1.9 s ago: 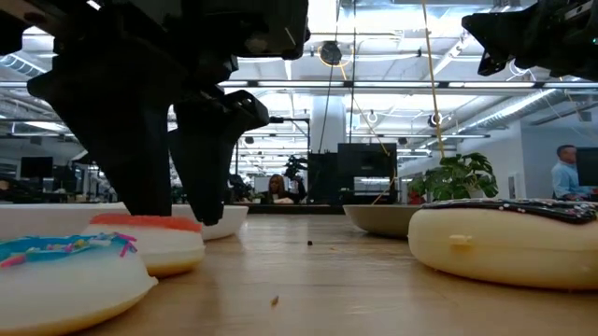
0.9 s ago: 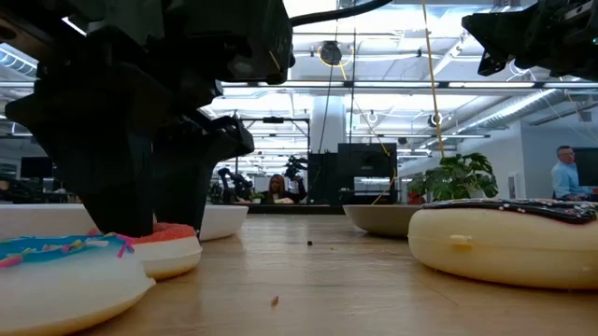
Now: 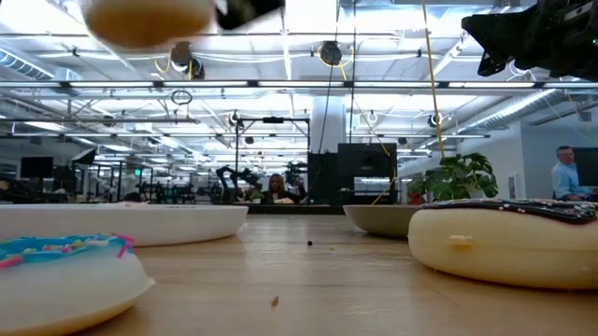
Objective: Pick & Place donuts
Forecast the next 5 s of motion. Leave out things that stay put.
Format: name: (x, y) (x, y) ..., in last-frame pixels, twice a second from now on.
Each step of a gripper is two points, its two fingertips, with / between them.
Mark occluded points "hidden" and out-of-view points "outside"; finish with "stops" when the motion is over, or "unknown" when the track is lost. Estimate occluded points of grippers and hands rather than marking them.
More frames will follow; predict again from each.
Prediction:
red-frosted donut: (149, 15) hidden hidden hidden (82, 78) (70, 140) (70, 190) (64, 197) (80, 186) (72, 190) (54, 184)
robot's left gripper: (164, 28)/(156, 22) outside outside outside (94, 57)/(91, 55) (77, 158)/(76, 158) (86, 201)/(82, 200) (95, 211)/(60, 205) (106, 198)/(77, 191) (81, 197)/(79, 196) (116, 199)/(70, 192)

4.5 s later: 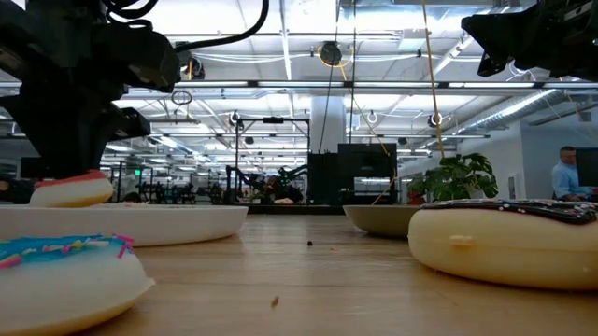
red-frosted donut: (72, 190) (54, 184) (84, 202) (109, 217) stops
robot's left gripper: (81, 197)/(79, 196) (116, 199)/(70, 192) (97, 195)/(66, 190) (112, 196)/(91, 192) (178, 101)/(169, 88) (191, 2)/(191, 1) (190, 6)/(190, 5) (195, 9)/(193, 6) (206, 16)/(205, 15) (198, 25)/(192, 19) (218, 46)/(202, 31)
robot's right gripper: (469, 44)/(469, 44) (469, 44)/(469, 44) (470, 44)/(470, 44) (458, 44)/(458, 44) stops

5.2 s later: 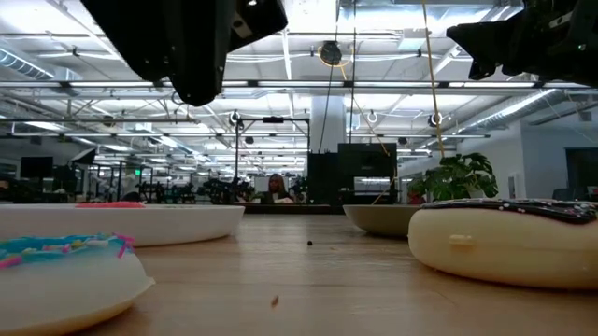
white donut with blue frosting and sprinkles: (50, 284) (50, 284) (50, 284) (50, 284) (50, 284) (50, 284) (50, 284) (52, 285) (59, 291) (69, 288) hidden
robot's left gripper: (205, 95)/(166, 71) (152, 194)/(43, 177) (148, 208)/(44, 190) (174, 204)/(104, 181) (259, 114)/(221, 37) (172, 149)/(91, 95) (137, 199)/(44, 182) (136, 243)/(48, 248) (123, 295)/(25, 332) (38, 315)/(27, 318) outside
robot's right gripper: (455, 43)/(455, 43) (455, 43)/(455, 43) (456, 41)/(456, 41) (458, 30)/(458, 30) stops

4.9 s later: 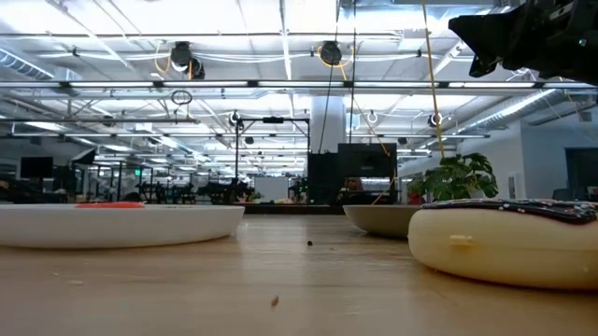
white donut with blue frosting and sprinkles: hidden hidden hidden hidden hidden (189, 108) (192, 137) (186, 166) (185, 193) (187, 218) (187, 218)
robot's left gripper: outside outside outside outside outside (166, 85)/(166, 84) (197, 162)/(198, 162) (195, 181)/(196, 180) (194, 182)/(203, 178) (198, 181)/(204, 178) (210, 1)/(210, 0)

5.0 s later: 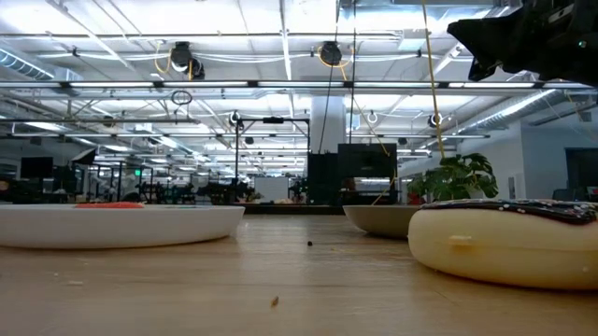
robot's left gripper: (210, 1)/(210, 0) (186, 4)/(186, 4) (168, 47)/(167, 47) (153, 60)/(153, 60) (151, 83)/(151, 83) (137, 73)/(137, 73) (151, 95)/(151, 95) (152, 97)/(152, 97) (154, 75)/(154, 76) (154, 73)/(153, 73) (153, 80)/(153, 80)
robot's right gripper: (456, 38)/(456, 38) (454, 51)/(454, 51) (454, 51)/(454, 51) (455, 46)/(455, 46) (454, 49)/(454, 49) (454, 48)/(454, 48) (456, 44)/(456, 44) outside outside outside outside

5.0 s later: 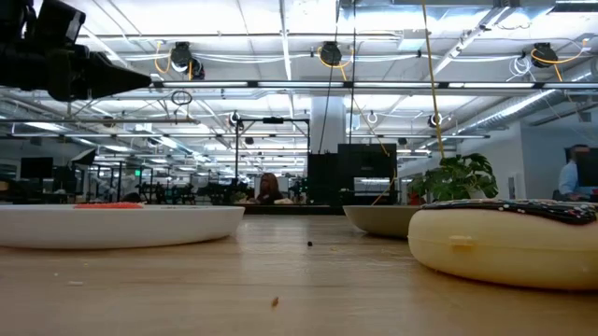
tan donut with blue glaze: hidden hidden hidden hidden hidden hidden (566, 2) (554, 3) (483, 59) (441, 130) (445, 166)
robot's left gripper: (153, 80)/(153, 80) (153, 88)/(153, 88) stops
robot's right gripper: outside outside outside outside outside outside outside outside (454, 71)/(454, 72) (438, 167)/(438, 168) (457, 221)/(457, 221)

